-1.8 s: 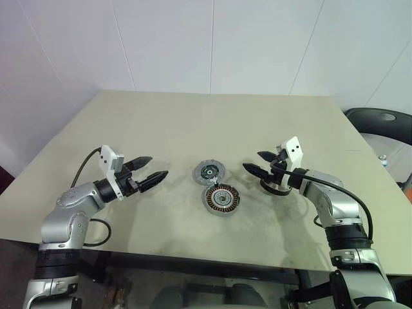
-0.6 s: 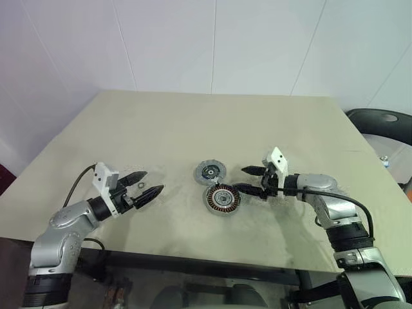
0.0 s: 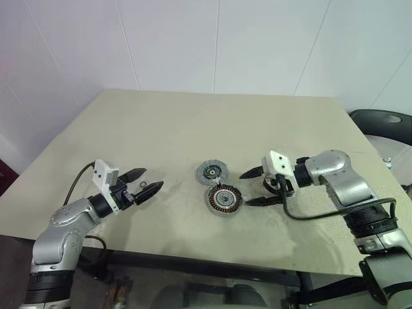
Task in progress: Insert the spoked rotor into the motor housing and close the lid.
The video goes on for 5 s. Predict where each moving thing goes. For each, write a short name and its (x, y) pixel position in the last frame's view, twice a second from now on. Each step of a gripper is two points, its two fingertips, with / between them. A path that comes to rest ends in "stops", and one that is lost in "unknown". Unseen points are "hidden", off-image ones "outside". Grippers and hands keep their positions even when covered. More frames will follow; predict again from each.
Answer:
motor housing with copper coils: (224, 200) (225, 200) (225, 200) (224, 199) (225, 196) (230, 200) (232, 205) (230, 207) (228, 207) (228, 209) (227, 210)
round gray motor lid: (212, 173) (214, 173) (213, 173) (215, 169) (216, 168) (223, 174) (227, 177) (225, 178) stops
left gripper: (147, 169)/(164, 182) (149, 167)/(166, 180) (148, 170)/(165, 182) (148, 169)/(166, 181) (150, 167)/(167, 178) (151, 166)/(168, 177) (151, 167)/(168, 178) (150, 167)/(167, 179) (140, 171)/(158, 182) (119, 182)/(140, 193) (97, 184)/(123, 192)
right gripper: (239, 178)/(245, 203) (237, 191)/(254, 213) (232, 198)/(249, 214) (239, 204)/(244, 209) (240, 202)/(243, 206) (244, 207)/(247, 211) (247, 212)/(250, 216) (244, 207)/(248, 217) (229, 195)/(234, 202) (202, 176)/(204, 185) (184, 161)/(183, 171)

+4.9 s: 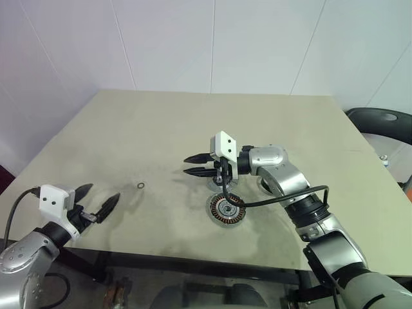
small metal ring: (140, 185) (140, 185) (141, 185) (144, 184) (146, 184) (147, 183) (147, 184) hidden hidden hidden (162, 169)
left gripper: (93, 184)/(120, 192) (110, 182)/(135, 190) (125, 181)/(148, 189) (131, 180)/(152, 188) (135, 180)/(156, 187) (139, 180)/(158, 186) (141, 180)/(162, 187) (145, 181)/(159, 186) (148, 182)/(154, 185) (154, 175)/(160, 178) (160, 167)/(166, 170)

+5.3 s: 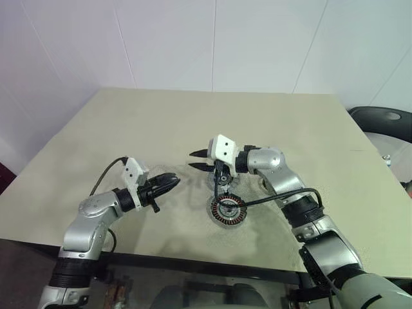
round gray motor lid: (223, 178) (223, 178) (228, 179) (230, 179) (231, 179) (231, 179) (231, 179) (230, 179) (236, 180) (250, 185) (249, 185)
small metal ring: (176, 178) (185, 175) (198, 188) (224, 180) (234, 188) (234, 196) (235, 200) (237, 205) (234, 208) (227, 207) (226, 207)
left gripper: (176, 174)/(180, 180) (186, 171)/(189, 178) (200, 185)/(202, 191) (225, 175)/(227, 182) (234, 183)/(237, 190) (235, 192)/(238, 198) (236, 196)/(239, 202) (236, 200)/(240, 207) (233, 197)/(240, 210) (218, 185)/(225, 198) (192, 167)/(202, 176)
right gripper: (189, 154)/(188, 164) (236, 175)/(236, 185) (257, 188)/(257, 197) (252, 195)/(252, 204) (248, 193)/(248, 203) (245, 189)/(245, 199) (244, 189)/(243, 199) (243, 188)/(243, 198) (243, 186)/(242, 196) (239, 184)/(239, 194) (230, 178)/(229, 188)

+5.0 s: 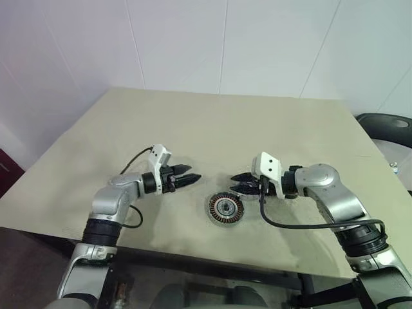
left gripper: (192, 167)/(202, 176) (173, 165)/(183, 172) (169, 168)/(181, 174) (170, 171)/(182, 177) (171, 171)/(182, 177) (169, 172)/(181, 178) stops
right gripper: (230, 178)/(229, 188) (229, 198)/(228, 203) (225, 205)/(224, 209) (218, 205)/(217, 209) (206, 192)/(206, 195) (213, 192)/(214, 195) (219, 198)/(219, 201) (212, 178)/(212, 181) (222, 199)/(222, 202) (221, 201)/(221, 204) (215, 194)/(215, 197)

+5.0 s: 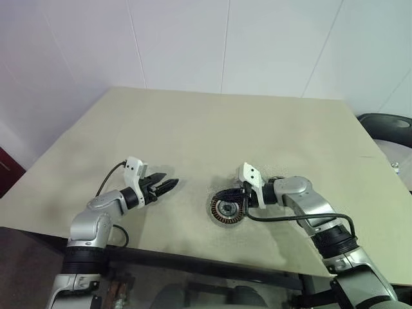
left gripper: (167, 174)/(179, 180) (166, 175)/(178, 181) (165, 173)/(177, 179) (165, 168)/(177, 173) (168, 165)/(180, 170) (170, 165)/(181, 170) (165, 165)/(177, 170) stops
right gripper: (215, 194)/(215, 197) (217, 196)/(217, 199) (221, 192)/(221, 195) (239, 153)/(239, 156) (282, 161)/(285, 167) (293, 186)/(302, 201) (283, 191)/(290, 205) (290, 191)/(297, 205) (291, 192)/(298, 206) (290, 197)/(292, 201) (285, 199)/(287, 202)

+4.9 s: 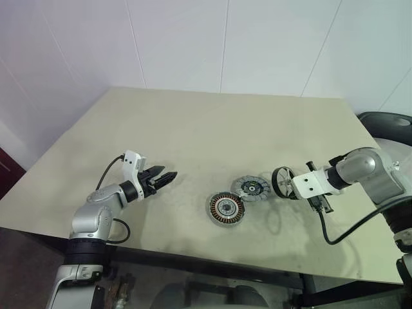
round gray motor lid: (252, 188) (251, 188) (252, 188) (248, 187) (241, 182) stops
spoked rotor: (285, 183) (267, 203) (246, 208) (229, 207) (238, 198) (224, 194) (221, 197) (220, 201) stops
left gripper: (165, 167)/(178, 172) (170, 163)/(182, 168) (173, 164)/(184, 169) (174, 164)/(186, 169) (175, 162)/(187, 168) (174, 165)/(187, 170) (172, 165)/(185, 171) (171, 165)/(184, 171) (170, 165)/(182, 170) (173, 163)/(185, 169) (186, 158)/(197, 169)
right gripper: (288, 195)/(290, 198) (276, 216)/(278, 219) (255, 218)/(257, 222) (239, 217)/(241, 221) (249, 206)/(251, 210) (236, 201)/(238, 205) (233, 203)/(235, 207) (231, 204)/(236, 207) (236, 189)/(244, 196) (220, 180)/(231, 190) (210, 196)/(219, 205)

